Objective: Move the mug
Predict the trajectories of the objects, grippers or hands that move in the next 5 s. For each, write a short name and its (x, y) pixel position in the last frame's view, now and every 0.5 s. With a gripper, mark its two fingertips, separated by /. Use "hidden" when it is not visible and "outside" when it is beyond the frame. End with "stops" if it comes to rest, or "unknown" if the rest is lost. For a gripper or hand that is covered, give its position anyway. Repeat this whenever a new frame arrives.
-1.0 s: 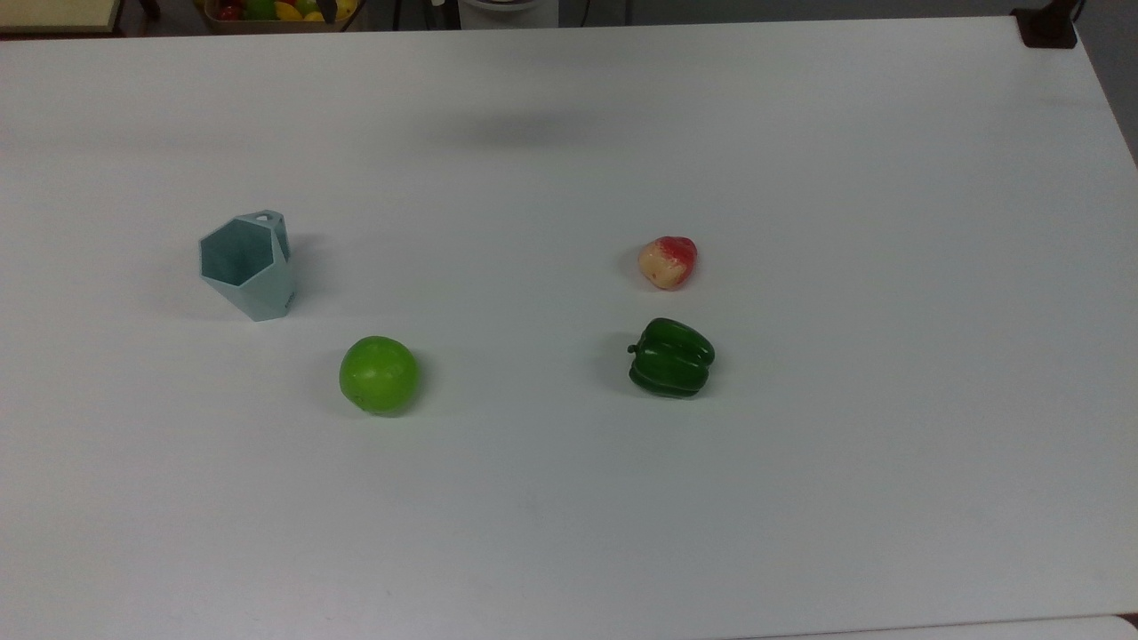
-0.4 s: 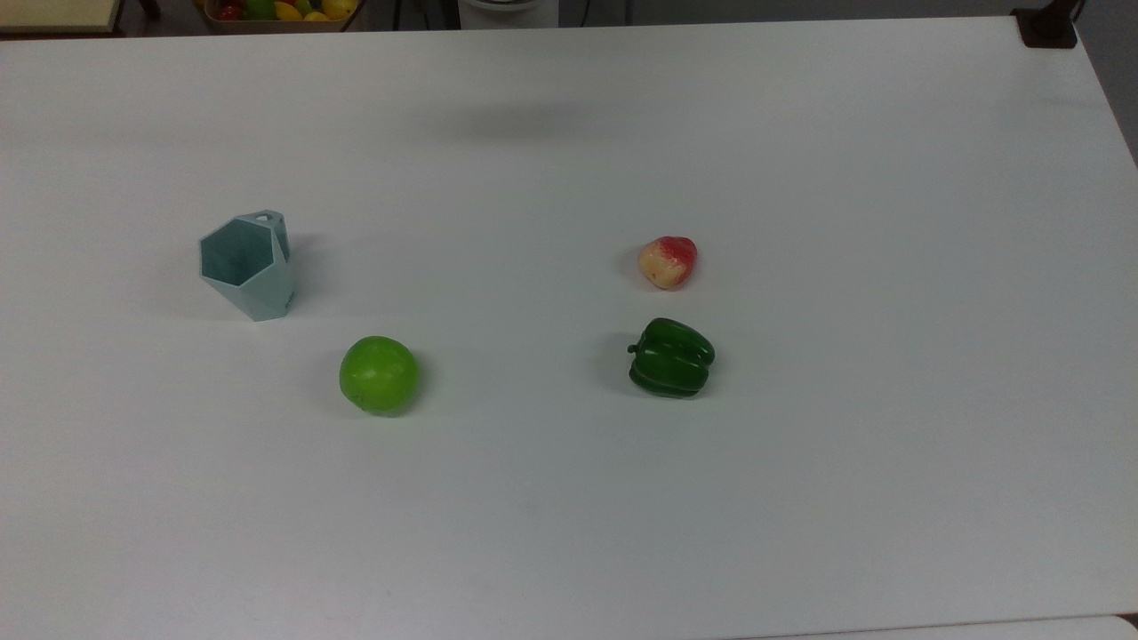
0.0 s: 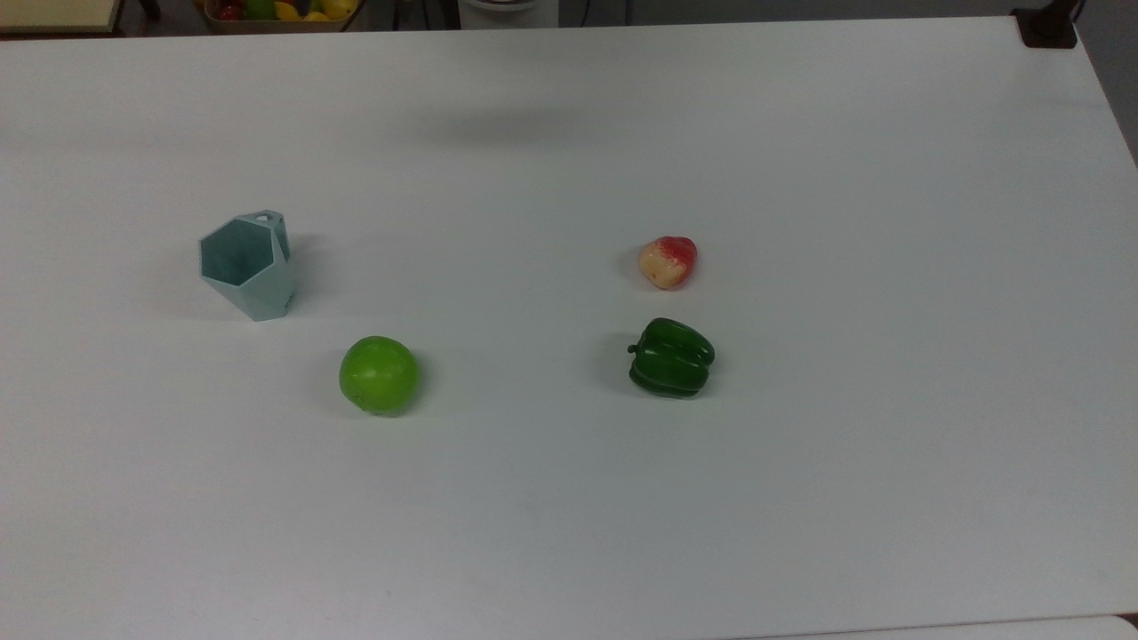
light blue hexagonal mug: (251, 265) (251, 265) (251, 265) (251, 265) (251, 265) (251, 265) (253, 272) (239, 272) (281, 270) (391, 273) (491, 292)
black two-finger robot gripper: outside (204, 114)/(293, 137) (213, 170)/(288, 198) (250, 211)/(315, 237) (257, 217)/(316, 240) (265, 222)/(307, 240) (272, 228)/(297, 238) (260, 226)/(287, 236) (294, 218)/(328, 230) (391, 219)/(426, 228) (482, 239)/(513, 242)

